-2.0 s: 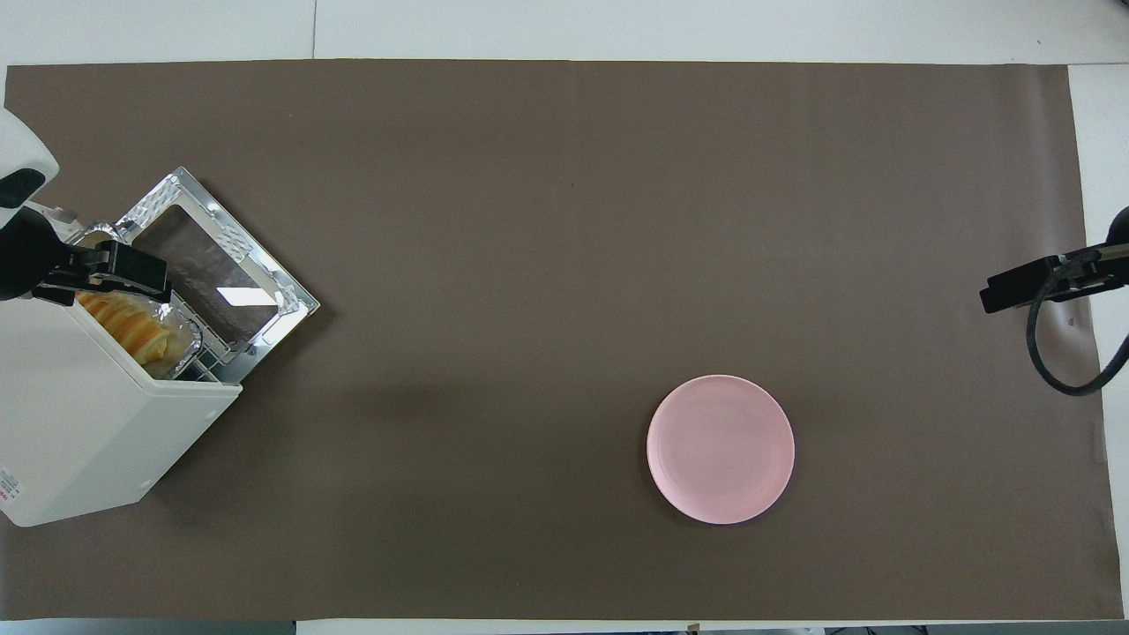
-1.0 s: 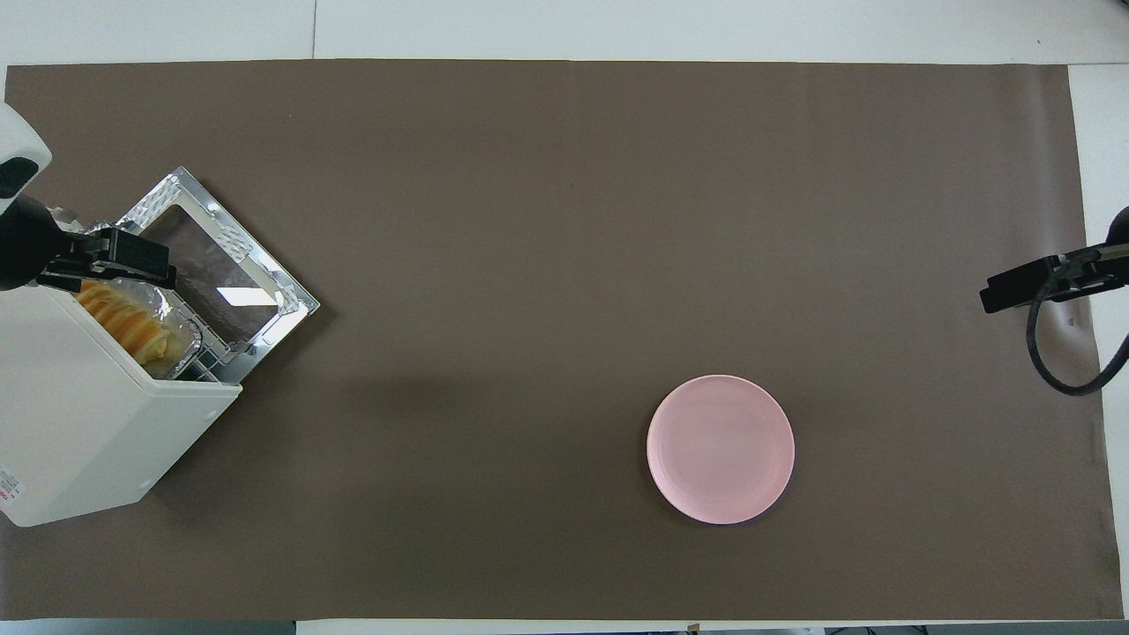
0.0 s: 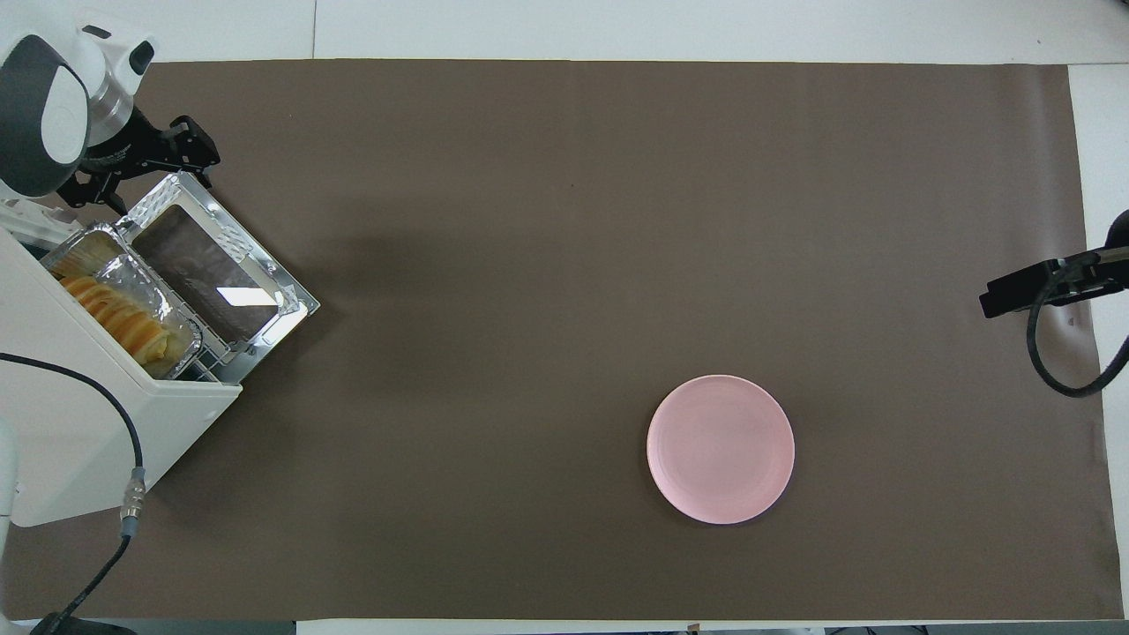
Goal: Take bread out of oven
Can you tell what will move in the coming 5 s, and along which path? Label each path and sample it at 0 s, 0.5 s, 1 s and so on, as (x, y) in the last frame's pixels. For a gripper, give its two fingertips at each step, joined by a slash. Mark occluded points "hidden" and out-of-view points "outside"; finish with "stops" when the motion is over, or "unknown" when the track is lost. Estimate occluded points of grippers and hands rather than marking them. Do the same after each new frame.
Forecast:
golden ridged bread loaf: (120, 319) (120, 319) (120, 319) (122, 319) (140, 310) (194, 258) hidden hidden hidden (513, 295) (513, 295)
aluminium foil tray: (122, 305) (122, 305) (122, 305) (124, 305) (143, 301) (198, 264) (445, 261) (524, 302) stops
robot's left gripper: (184, 174)/(104, 202) (177, 210)/(106, 246) (185, 230)/(116, 267) (186, 254)/(145, 277) (181, 272)/(163, 282) (236, 227)/(235, 228) (460, 229)/(459, 229) (579, 296)/(578, 296) (562, 263)/(524, 269) (394, 150)/(321, 192) (205, 187)/(119, 225)
robot's right gripper: (1078, 289)/(988, 305) (1080, 289)/(990, 305) (1081, 290)/(991, 306) (1082, 296)/(992, 311) (1082, 296)/(992, 311) (1082, 296)/(992, 311) (1082, 296)/(992, 311) (1081, 296)/(991, 311) (1080, 296)/(990, 311) (981, 278)/(893, 290) (778, 262)/(701, 272)

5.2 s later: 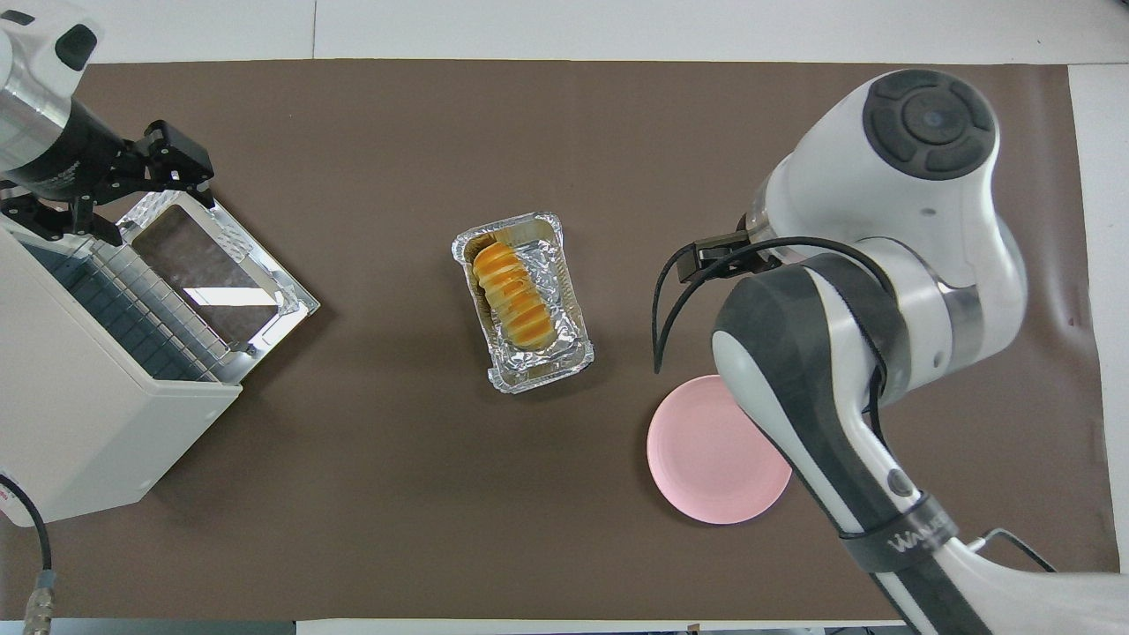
golden ridged bread loaf: (513, 295) (513, 295) (513, 295) (513, 295) (522, 291) (567, 265) (676, 207) (725, 208) (735, 216) stops
aluminium foil tray: (524, 302) (524, 302) (524, 302) (524, 302) (533, 300) (579, 275) (687, 214) (738, 213) (753, 223) stops
robot's left gripper: (181, 222)/(89, 252) (149, 299)/(53, 322) (169, 320)/(74, 340) (151, 319)/(58, 331) (166, 316)/(72, 324) (154, 307)/(58, 316) stops
robot's right gripper: (730, 269)/(656, 279) (621, 267)/(556, 271) (603, 271)/(543, 277) (595, 270)/(559, 275) (577, 273)/(576, 273) (609, 246)/(608, 246) (737, 192)/(735, 192) (797, 201)/(796, 201) (782, 215)/(781, 215) (815, 219)/(769, 217) (814, 209)/(748, 206)

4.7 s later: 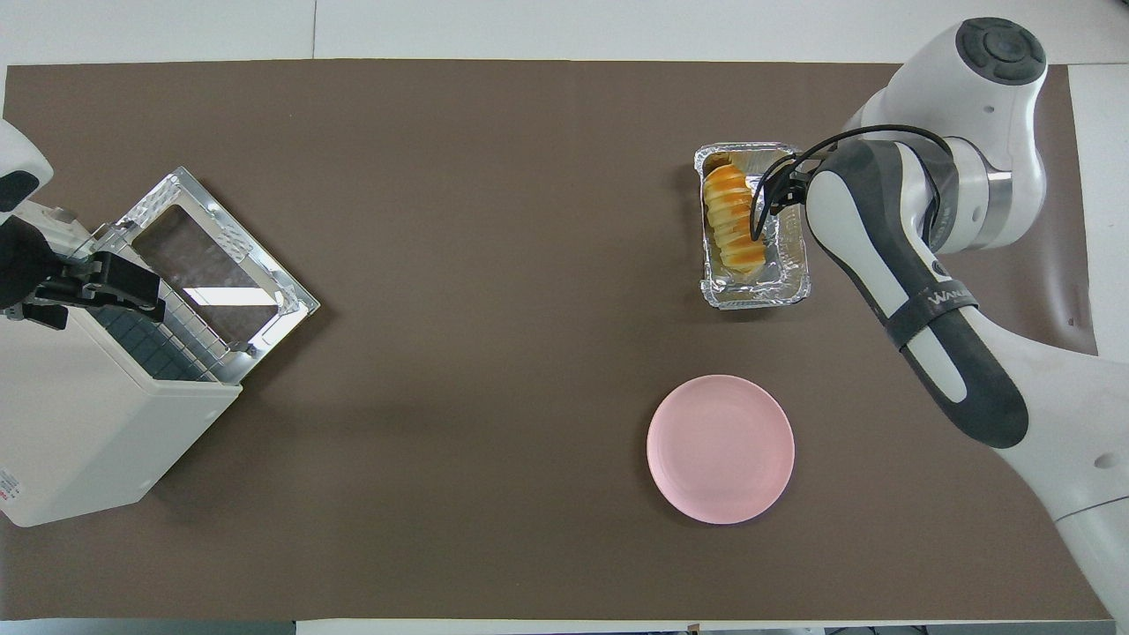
golden ridged bread loaf: (734, 219) (734, 219) (734, 219) (740, 217) (743, 217) (757, 217) (777, 219) (794, 225) (739, 396) (733, 431) (716, 437)
robot's right gripper: (835, 211)/(772, 208) (793, 216)/(729, 212) (781, 220)/(719, 216) (771, 219)/(721, 215) (747, 219)/(739, 218) (765, 215)/(758, 214) (781, 215)/(773, 214) (797, 285)/(789, 284) (742, 401)/(734, 400) (738, 429)/(731, 428) (715, 442)/(707, 441)

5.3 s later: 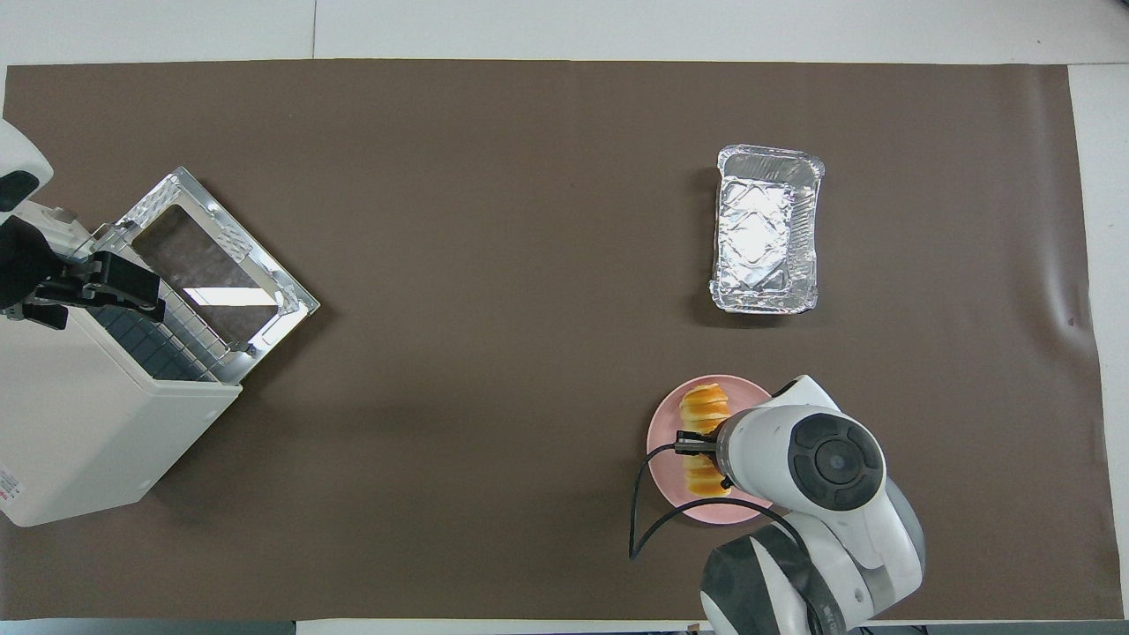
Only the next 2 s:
robot's right gripper: (714, 443)/(701, 441) (739, 437)/(677, 429) (842, 328)/(767, 321) (1017, 301)/(930, 313) (1097, 277)/(998, 289)

